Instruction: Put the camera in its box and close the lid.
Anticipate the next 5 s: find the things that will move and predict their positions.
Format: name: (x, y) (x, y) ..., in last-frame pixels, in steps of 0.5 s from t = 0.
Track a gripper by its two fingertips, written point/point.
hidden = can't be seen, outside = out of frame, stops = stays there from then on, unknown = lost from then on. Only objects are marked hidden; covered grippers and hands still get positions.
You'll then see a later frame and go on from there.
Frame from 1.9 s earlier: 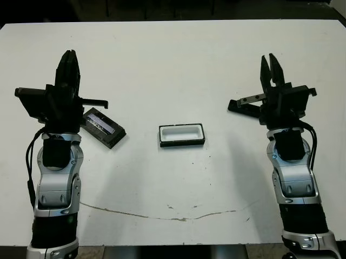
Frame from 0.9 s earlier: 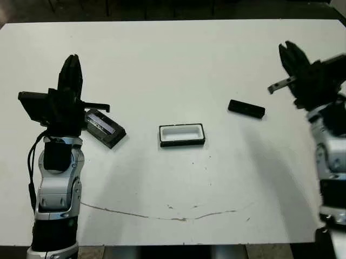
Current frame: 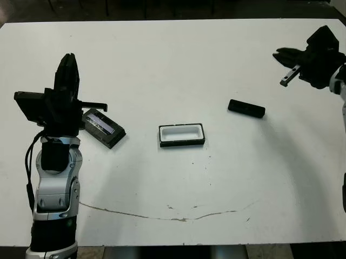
slim black camera: (247, 109) (247, 109) (247, 109) (247, 109) (247, 109) (247, 109) (245, 109) (243, 109) (243, 104) (224, 86) (198, 97)
left gripper: (68, 54)/(72, 53) (68, 55)/(72, 54) (69, 59)/(74, 58) (69, 61)/(74, 60) (68, 61)/(73, 61) (68, 62)/(72, 61) stops
right gripper: (272, 54)/(276, 50) (256, 84)/(266, 69) (245, 104)/(259, 78) (242, 108)/(257, 83) (240, 113)/(257, 92) (239, 119)/(256, 98) (239, 119)/(253, 102) (240, 116)/(248, 105) (241, 110)/(247, 101) (225, 94)/(229, 82) (201, 106)/(201, 90)

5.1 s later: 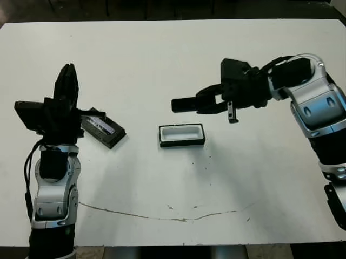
slim black camera: (193, 104) (191, 118) (188, 125) (186, 129) (184, 131) (181, 132) stops
left gripper: (68, 64)/(72, 64) (68, 66)/(73, 65) (68, 66)/(73, 65) (70, 66)/(74, 66) (70, 66)/(75, 66) (70, 66)/(75, 66) (70, 67)/(75, 66) (70, 67)/(75, 66) (67, 69)/(72, 68) (54, 82)/(59, 83) (60, 114)/(63, 118)
right gripper: (196, 112)/(196, 96) (195, 126)/(193, 110) (192, 131)/(190, 115) (191, 135)/(188, 120) (189, 135)/(186, 121) (184, 135)/(182, 122) (186, 135)/(181, 118) (192, 116)/(192, 82) (201, 83)/(218, 40) (223, 77)/(240, 57) (234, 70)/(240, 63)

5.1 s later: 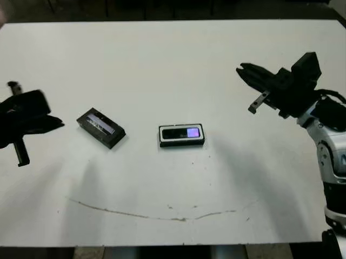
black box lid: (101, 128) (101, 128) (101, 128) (104, 127) (107, 126) (118, 125) (123, 125) (126, 126) stops
left gripper: (61, 120)/(64, 125) (72, 134)/(75, 139) (71, 142)/(73, 146) (79, 133)/(81, 137) (87, 124)/(89, 128) (102, 114)/(105, 118) (98, 104)/(101, 107) (90, 93)/(93, 96) (85, 86)/(89, 90) (94, 93)/(107, 105) (104, 100)/(125, 119)
right gripper: (236, 69)/(241, 64) (238, 66)/(242, 62) (238, 67)/(242, 62) (238, 67)/(242, 62) (237, 67)/(242, 62) (239, 67)/(243, 62) (238, 68)/(242, 63) (237, 69)/(241, 64) (236, 70)/(240, 65) (235, 73)/(239, 68) (233, 77)/(237, 72)

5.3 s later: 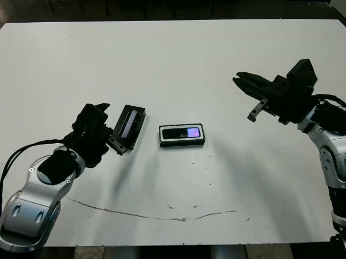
black box lid: (128, 127) (128, 127) (128, 127) (128, 127) (128, 127) (128, 127) (128, 127) (128, 124) (133, 123) (132, 99) (140, 87)
left gripper: (110, 105)/(135, 127) (113, 120)/(145, 135) (113, 120)/(146, 135) (113, 121)/(147, 137) (108, 121)/(143, 134) (111, 127)/(146, 139) (109, 131)/(143, 139) (110, 130)/(138, 135) (115, 129)/(140, 135) (112, 105)/(137, 114) (118, 88)/(139, 102)
right gripper: (232, 79)/(236, 74) (231, 80)/(235, 75) (229, 82)/(232, 77) (228, 82)/(231, 78) (228, 86)/(232, 81) (229, 87)/(232, 83) (230, 89)/(233, 84) (230, 89)/(233, 85) (230, 89)/(234, 85) (232, 88)/(236, 83) (237, 84)/(240, 80)

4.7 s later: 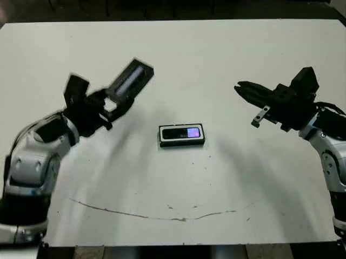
black box lid: (130, 83) (146, 90) (156, 107) (162, 112) (165, 124) (173, 129) (180, 131) (185, 133) (188, 135) (185, 134) (183, 134)
left gripper: (109, 89)/(133, 99) (124, 87)/(143, 105) (135, 102)/(149, 120) (141, 110)/(153, 126) (146, 120)/(157, 138) (154, 124)/(162, 143) (161, 124)/(167, 146) (167, 124)/(171, 147) (171, 124)/(175, 147) (171, 122)/(171, 148) (148, 119)/(149, 149)

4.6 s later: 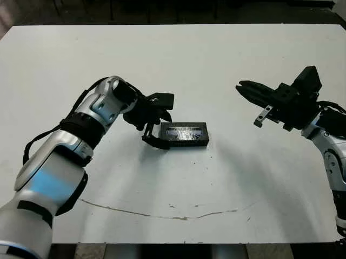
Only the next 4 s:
left gripper: (171, 121)/(170, 148) (142, 118)/(143, 150) (112, 115)/(117, 152) (139, 97)/(146, 114) (165, 91)/(172, 92) (177, 112)/(181, 112) (179, 124)/(184, 125) (131, 76)/(135, 78) (74, 54)/(79, 54)
right gripper: (236, 86)/(239, 82) (235, 86)/(239, 81) (235, 85)/(239, 80) (238, 82)/(242, 78) (240, 80)/(245, 76) (239, 79)/(243, 75) (238, 79)/(242, 75) (237, 76)/(241, 72) (244, 71)/(249, 69)

